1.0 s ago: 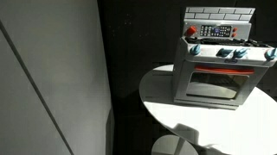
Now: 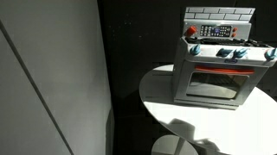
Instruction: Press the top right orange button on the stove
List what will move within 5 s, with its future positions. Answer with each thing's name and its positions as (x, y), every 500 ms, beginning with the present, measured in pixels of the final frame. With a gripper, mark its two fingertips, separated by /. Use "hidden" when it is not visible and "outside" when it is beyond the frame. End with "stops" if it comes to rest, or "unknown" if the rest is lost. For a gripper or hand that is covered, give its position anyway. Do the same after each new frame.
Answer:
black robot gripper: outside outside (272, 32)/(275, 33) (267, 31)/(275, 32) (265, 30)/(275, 31) (256, 28)/(275, 30) (249, 27)/(275, 29) (245, 27)/(270, 29) (241, 29)/(264, 29) (237, 29)/(260, 30) (235, 30)/(258, 30)

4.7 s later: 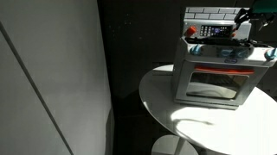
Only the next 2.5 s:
black robot gripper: (235, 30)/(259, 30) (235, 30)/(258, 31) (235, 30)/(258, 31) (241, 28)/(266, 29) (257, 27)/(274, 27) outside

